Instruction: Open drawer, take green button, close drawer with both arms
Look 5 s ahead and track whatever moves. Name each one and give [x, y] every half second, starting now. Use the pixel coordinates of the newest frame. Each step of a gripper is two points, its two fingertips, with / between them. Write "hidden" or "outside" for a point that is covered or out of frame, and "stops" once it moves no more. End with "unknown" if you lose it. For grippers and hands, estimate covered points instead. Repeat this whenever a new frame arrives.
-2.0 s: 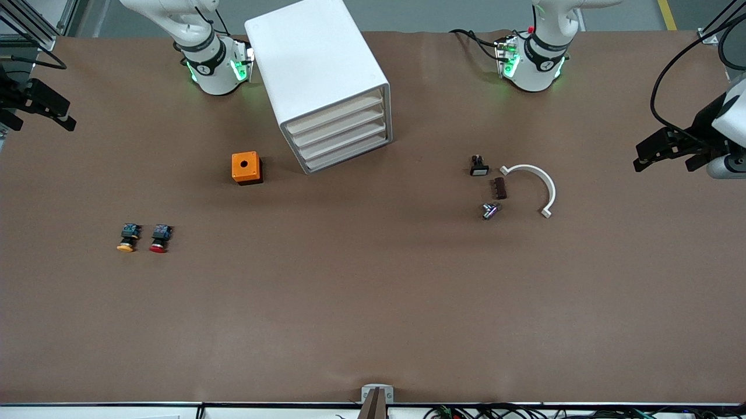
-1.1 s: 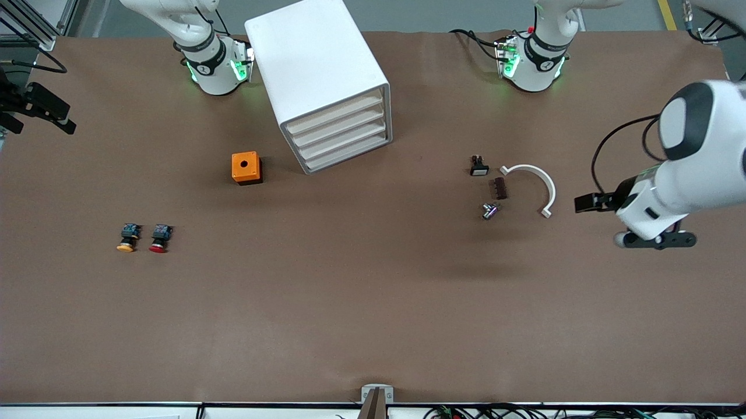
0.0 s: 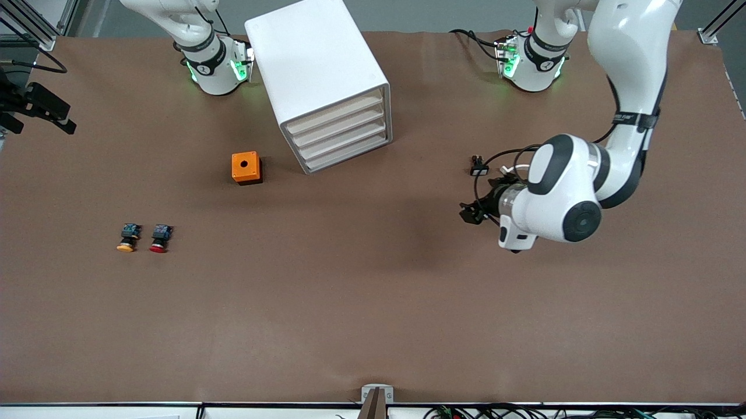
white drawer: [332, 123] [332, 123] [332, 123] [332, 123] [332, 123] [332, 123] [332, 123] [332, 123] [339, 136] [346, 149] [351, 159]
robot's left gripper: [462, 205]/[487, 183] [434, 205]/[449, 176] [416, 192]/[422, 164] [399, 177]/[401, 154] [386, 163]/[387, 146] [377, 150]/[378, 135] [372, 131]/[373, 117] [372, 124]/[372, 120] [376, 135]/[376, 131] [389, 155]/[389, 151] [401, 173]/[401, 170]
robot's right gripper: [23, 130]/[72, 130] [23, 129]/[72, 130] [23, 129]/[72, 130] [24, 129]/[73, 130] [24, 129]/[73, 130] [24, 129]/[73, 129] [24, 129]/[73, 129] [24, 128]/[73, 129] [25, 129]/[74, 130] [32, 143]/[80, 144] [53, 174]/[97, 176]

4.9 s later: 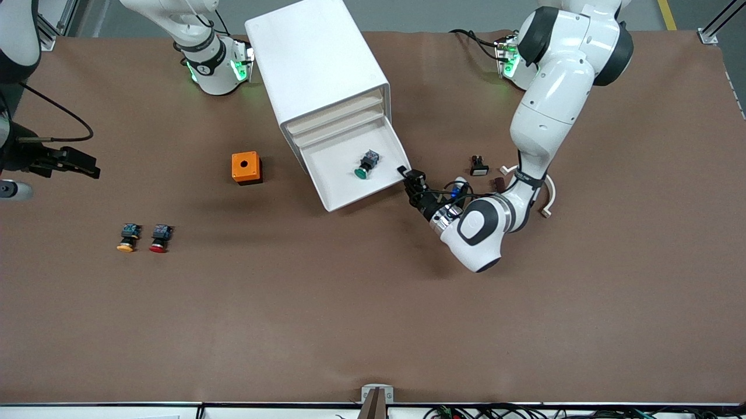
robot's left gripper: [398, 171]/[398, 167] [402, 182]/[402, 170] [416, 208]/[420, 184] [433, 223]/[447, 196] [442, 249]/[462, 225] [438, 265]/[460, 243] [429, 270]/[454, 250] [422, 267]/[449, 248] [408, 257]/[437, 241] stops
robot's right gripper: [51, 172]/[96, 173] [87, 165]/[125, 174] [159, 150]/[195, 165] [244, 130]/[280, 145] [304, 127]/[335, 145] [343, 140]/[371, 158] [357, 150]/[383, 167] [361, 152]/[386, 168] [358, 157]/[383, 173] [362, 160]/[380, 171] [368, 161]/[379, 168]

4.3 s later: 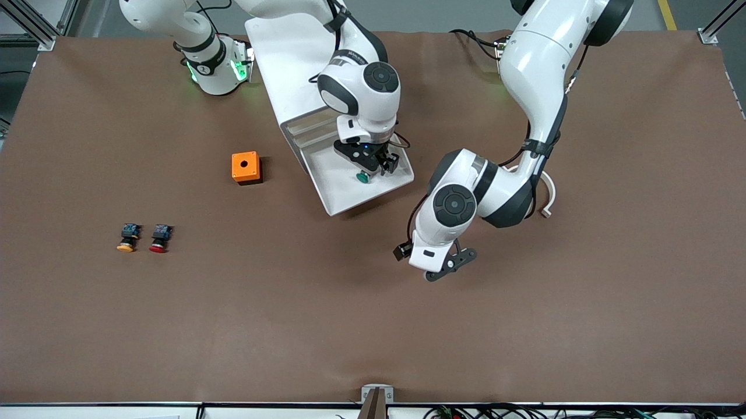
white drawer: [353, 162] [353, 162] [353, 162] [353, 162] [353, 162] [353, 162] [349, 155] [342, 142] [336, 130] [334, 127] [333, 125]
green push button: [368, 168] [370, 169] [368, 175] [319, 201] [251, 229] [206, 244] [191, 244] [189, 242] stops
robot's left gripper: [404, 254]/[433, 238] [405, 254]/[434, 238] [406, 254]/[434, 237] [404, 253]/[432, 237] [384, 235]/[413, 222] [372, 223]/[401, 211] [361, 210]/[391, 201] [349, 193]/[378, 185] [340, 177]/[369, 171] [337, 172]/[365, 164] [336, 169]/[363, 159]
robot's right gripper: [359, 158]/[383, 172] [366, 162]/[378, 169] [370, 167]/[381, 174] [319, 192]/[333, 199] [244, 224]/[258, 228] [194, 237]/[208, 240] [183, 238]/[196, 240] [179, 237]/[192, 240] [180, 235]/[193, 238] stops

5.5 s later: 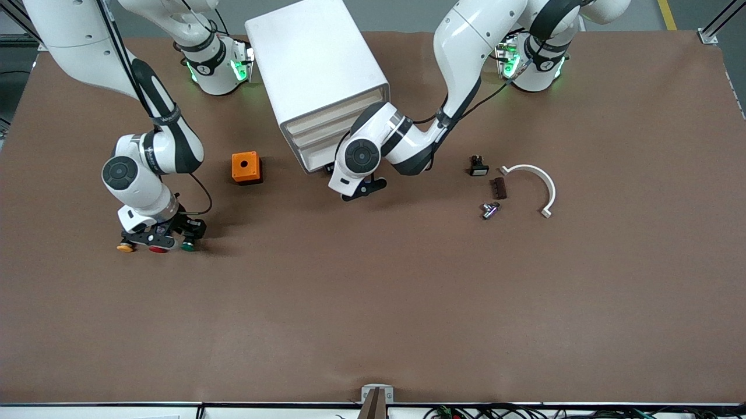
robot's left gripper: [333, 167]/[361, 156] [327, 161]/[354, 150] [324, 158]/[351, 147] [322, 157]/[349, 145] [334, 184]/[360, 170] [382, 225]/[410, 207] [430, 238]/[459, 218] [446, 222]/[483, 216] [511, 214]/[551, 216] [570, 220]/[612, 219] [606, 205]/[650, 203]
robot's right gripper: [179, 231]/[198, 235] [150, 222]/[182, 227] [115, 195]/[153, 198] [81, 180]/[123, 180] [69, 172]/[111, 172] [65, 171]/[108, 172] [26, 151]/[74, 155] [23, 142]/[67, 147] [37, 141]/[83, 143] [44, 130]/[89, 132] [45, 128]/[90, 130]

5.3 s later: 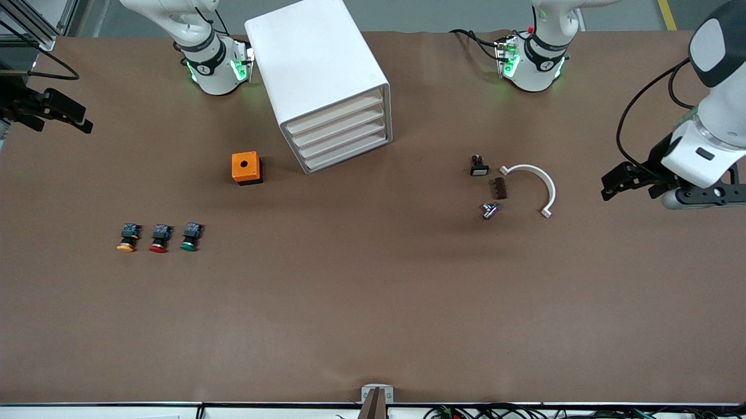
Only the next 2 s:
robot's left gripper: [605, 197]/[648, 195] [605, 192]/[648, 190] [621, 179]/[665, 175] [629, 152]/[675, 148] [628, 151]/[674, 147]

